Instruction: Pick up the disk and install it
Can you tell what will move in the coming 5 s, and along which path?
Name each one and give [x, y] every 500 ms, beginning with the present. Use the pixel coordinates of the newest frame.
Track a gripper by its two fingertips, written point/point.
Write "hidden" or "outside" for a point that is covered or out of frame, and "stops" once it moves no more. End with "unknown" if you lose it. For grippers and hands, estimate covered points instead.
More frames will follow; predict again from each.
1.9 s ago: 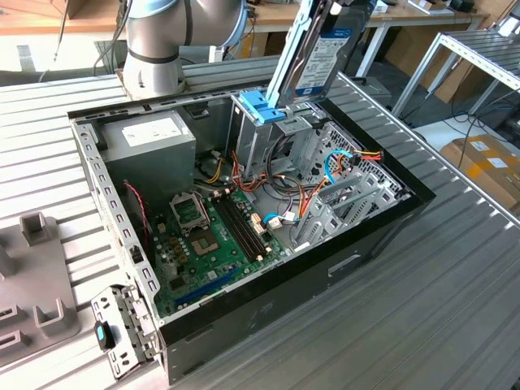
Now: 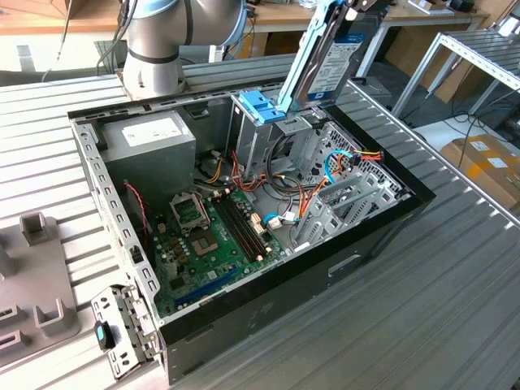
hard disk in blue caddy: [334, 49] [338, 50] [343, 51] [347, 52] [352, 53] [356, 55] [360, 56] [364, 57] [368, 59] [370, 59] [375, 61]
gripper: [323, 24]/[337, 36] [328, 26]/[343, 38] [333, 27]/[347, 39] [338, 28]/[352, 41] [341, 29]/[356, 42] [345, 30]/[360, 43] [350, 31]/[365, 43] [355, 32]/[370, 45] [358, 33]/[374, 45] [362, 34]/[377, 46] [366, 34]/[381, 47]

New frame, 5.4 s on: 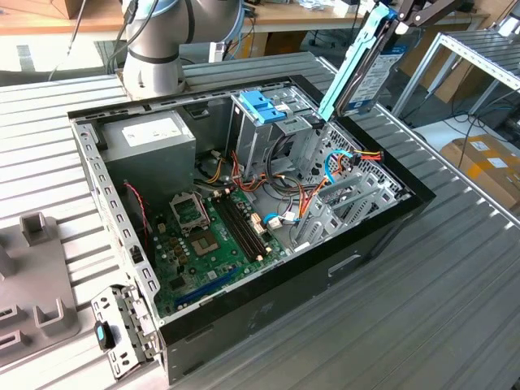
hard disk in blue caddy: [377, 62] [383, 64] [389, 66] [395, 70] [401, 74] [406, 78] [411, 81] [417, 86] [424, 91] [429, 94] [437, 100]
gripper: [369, 35]/[384, 48] [373, 36]/[388, 48] [380, 39]/[396, 51] [386, 42]/[402, 55] [393, 46]/[409, 59] [399, 50]/[416, 63] [404, 53]/[421, 67] [411, 57]/[427, 71] [418, 62]/[436, 76] [424, 66]/[442, 80] [431, 71]/[449, 85]

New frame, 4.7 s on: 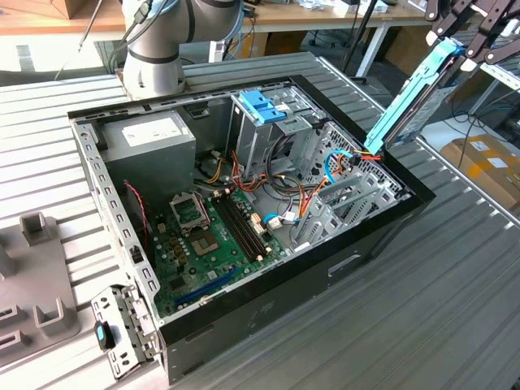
hard disk in blue caddy: [431, 96] [440, 102] [447, 107] [452, 110] [453, 110] [452, 108] stops
gripper: [426, 68]/[444, 82] [435, 73]/[453, 88] [442, 77]/[461, 93] [448, 81]/[467, 96] [451, 80]/[470, 95] [451, 79]/[468, 95] [450, 77]/[467, 92] [451, 77]/[468, 92] [451, 77]/[468, 92] [451, 77]/[468, 92] [447, 79]/[464, 94]

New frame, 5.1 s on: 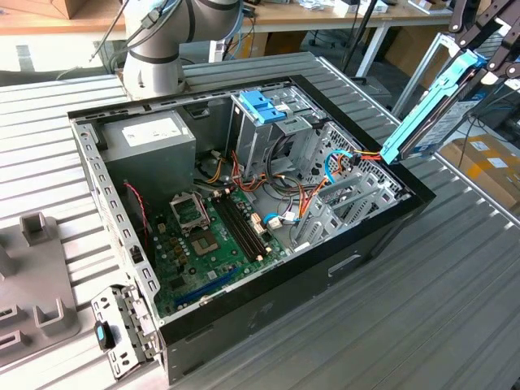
hard disk in blue caddy: [448, 108] [447, 108] [446, 108] [445, 109] [444, 110] [443, 112] [442, 112] [441, 113] stops
gripper: [447, 79]/[464, 94] [446, 79]/[463, 94] [445, 79]/[462, 95] [444, 80]/[461, 95] [442, 82]/[459, 97] [441, 83]/[458, 98] [441, 84]/[458, 99] [440, 84]/[457, 99] stops

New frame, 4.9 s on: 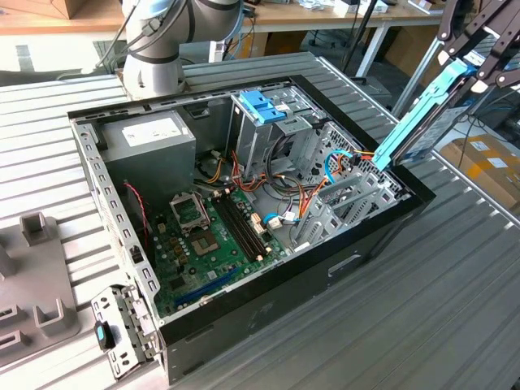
hard disk in blue caddy: [438, 115] [437, 116] [436, 117] [435, 118] [434, 119] [433, 120] [432, 121] [430, 121] stops
gripper: [437, 86]/[454, 102] [436, 87]/[453, 102] [435, 88]/[452, 104] [433, 89]/[451, 105] [432, 90]/[449, 106] [431, 91]/[448, 107] [430, 92]/[447, 108] [429, 93]/[446, 109] [428, 94]/[445, 110] stops

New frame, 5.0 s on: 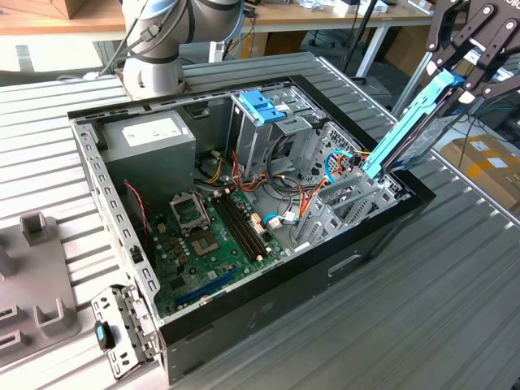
hard disk in blue caddy: [428, 124] [427, 125] [425, 126] [424, 127] [424, 128] [423, 129] [422, 130] [421, 131] stops
gripper: [426, 96]/[443, 112] [425, 97]/[441, 113] [424, 98]/[440, 114] [423, 100]/[439, 115] [422, 101]/[438, 116] [421, 102]/[438, 117] [421, 103]/[437, 118] [420, 104]/[436, 120] stops

